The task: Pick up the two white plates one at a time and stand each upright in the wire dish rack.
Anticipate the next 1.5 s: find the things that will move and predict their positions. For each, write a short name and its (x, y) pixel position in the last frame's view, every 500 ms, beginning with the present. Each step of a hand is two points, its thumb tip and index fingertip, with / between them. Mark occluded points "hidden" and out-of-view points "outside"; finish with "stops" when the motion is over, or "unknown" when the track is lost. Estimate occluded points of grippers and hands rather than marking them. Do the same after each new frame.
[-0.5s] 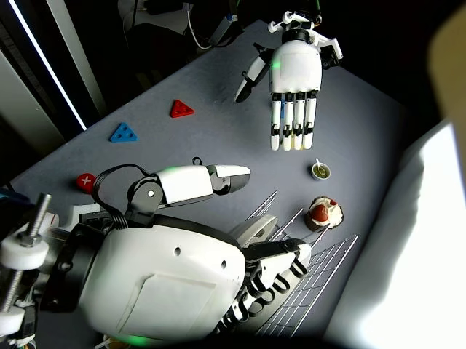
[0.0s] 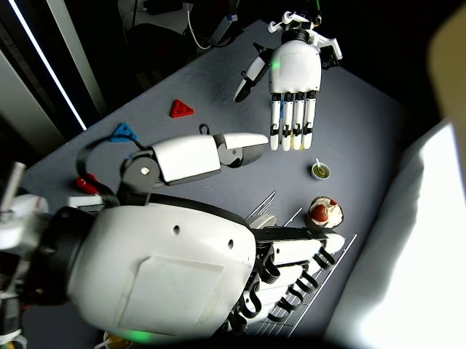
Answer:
left robot hand: (267, 140)/(343, 240) (231, 76)/(364, 167) (115, 89)/(245, 136) (0, 102)/(125, 105)

